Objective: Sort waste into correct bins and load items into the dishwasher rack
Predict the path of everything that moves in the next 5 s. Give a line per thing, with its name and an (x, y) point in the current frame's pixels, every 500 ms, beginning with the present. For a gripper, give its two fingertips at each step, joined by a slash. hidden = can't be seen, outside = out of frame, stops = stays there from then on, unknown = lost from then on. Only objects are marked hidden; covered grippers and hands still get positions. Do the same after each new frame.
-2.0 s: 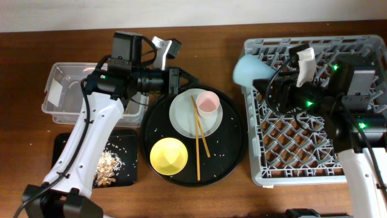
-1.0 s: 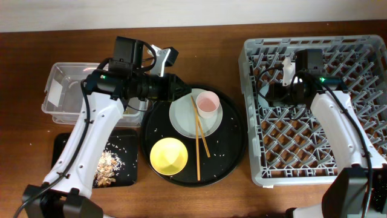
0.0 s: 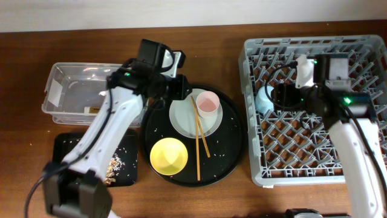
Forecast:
pink cup: (207, 104) (208, 104) (208, 105) (208, 104) (208, 104) (212, 100) (222, 91) (230, 84) (232, 86) (237, 90) (237, 91)
robot's left gripper: (185, 89)/(192, 89) (202, 103)/(208, 103) (207, 101)/(212, 101) (190, 97)/(199, 97) (194, 104)/(202, 104) (200, 99)/(200, 99) (202, 74)/(202, 74) (221, 80)/(221, 80) (221, 80)/(221, 80) (227, 84)/(227, 84) (228, 85)/(228, 85)
robot's right gripper: (272, 94)/(295, 94) (273, 100)/(297, 101) (273, 100)/(297, 100) (273, 100)/(297, 100) (273, 101)/(297, 101) (273, 100)/(297, 100) (249, 98)/(266, 89) (243, 103)/(253, 86) (243, 105)/(249, 87) (244, 103)/(249, 89) (244, 103)/(250, 91)

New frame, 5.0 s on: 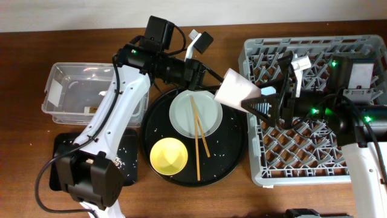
pink cup: (237, 91) (235, 87) (235, 84) (257, 103) (279, 122) (280, 136) (274, 146) stops
robot's left gripper: (228, 85)/(228, 85) (227, 85)/(227, 85) (224, 85)/(226, 86) (190, 79)/(193, 78) (184, 87)/(189, 87) (186, 90)/(192, 89) (186, 90)/(192, 89) (174, 84)/(180, 83) (140, 83)/(164, 76) stops
robot's right gripper: (244, 103)/(250, 91) (245, 98)/(249, 87) (245, 93)/(252, 83) (260, 100)/(272, 97) (283, 124)/(299, 125) (279, 135)/(295, 136) (276, 138)/(295, 140) (268, 125)/(286, 127) (211, 121)/(224, 116) (192, 129)/(205, 124) (189, 145)/(200, 142)

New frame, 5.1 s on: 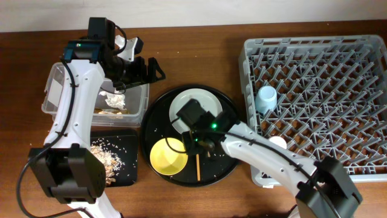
wooden chopstick: (197, 144) (197, 144) (196, 146) (215, 117) (240, 102) (242, 101) stops
wooden chopstick: (200, 126) (200, 126) (200, 126) (200, 126) (200, 126) (200, 126) (200, 126) (200, 126) (201, 125) (201, 126) (241, 89)
robot's right gripper: (187, 148)/(198, 145) (190, 154)/(200, 152) (194, 155)/(196, 155) (207, 130)/(207, 130) (279, 93)/(285, 93) (258, 96)/(261, 96) (203, 107)/(210, 104) (193, 122)/(201, 118) (195, 125)/(202, 122) (198, 124)/(198, 124) (240, 84)/(240, 84)

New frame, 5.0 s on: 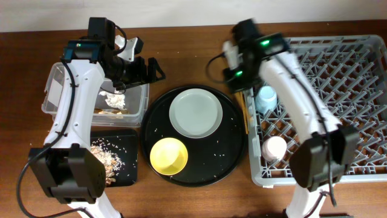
light blue cup: (265, 99) (265, 99) (265, 99) (265, 99) (269, 99) (274, 99) (279, 99) hidden hidden hidden hidden
pink cup: (273, 148) (273, 148) (273, 148) (273, 148) (277, 148) (283, 148) (289, 147) stops
wooden chopstick: (243, 102) (243, 102) (243, 102) (243, 102) (243, 103) (244, 105) (244, 106) (244, 107) (244, 107) (244, 104) (236, 84)
wooden chopstick: (238, 90) (283, 83) (287, 93) (282, 97) (284, 97) (289, 97) (294, 97) stops
grey dishwasher rack: (319, 110) (319, 110) (319, 110) (319, 110) (322, 110) (327, 109) (331, 109) stops
robot's right gripper: (235, 86)/(235, 86) (284, 80)/(285, 80) (289, 81)/(299, 81) (268, 83)/(274, 83) (236, 96)/(244, 96) (243, 105)/(250, 104) (256, 103)/(263, 102) (239, 100)/(247, 100) (239, 106)/(247, 105) (242, 106)/(244, 106) (239, 95)/(239, 95)

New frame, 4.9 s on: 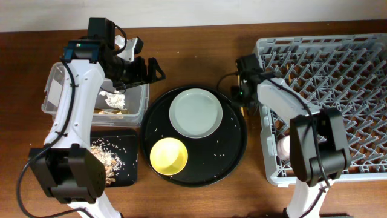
wooden chopstick: (240, 86) (216, 74) (221, 64) (222, 62) (220, 65) (215, 74) (216, 73) (218, 72) (225, 61) (301, 59) (308, 68)
robot's right gripper: (240, 99)/(240, 99) (252, 72)/(252, 72) (228, 52)/(246, 46) (215, 61)/(236, 52) (215, 79)/(234, 70) (222, 84)/(231, 79) (226, 86)/(227, 86) (228, 88)/(228, 88) (237, 75)/(237, 75) (304, 79)/(304, 79) (309, 86)/(309, 86)

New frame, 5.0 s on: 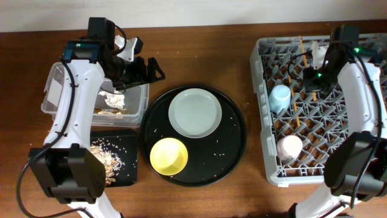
wooden chopstick: (308, 68) (305, 74) (301, 79) (293, 87) stops
pale grey plate: (195, 113) (195, 113) (195, 113) (195, 113) (195, 113) (195, 113) (193, 114) (197, 112) (221, 84) (258, 79) (295, 73)
robot's right gripper: (309, 86)/(309, 86) (307, 91)/(308, 91) (305, 91)/(310, 91) (284, 82)/(292, 82) (228, 89)/(237, 87) (215, 108)/(225, 105) (211, 113)/(220, 110) (217, 109)/(217, 109) (261, 65)/(261, 65) (351, 58)/(352, 58) (362, 51)/(362, 51)

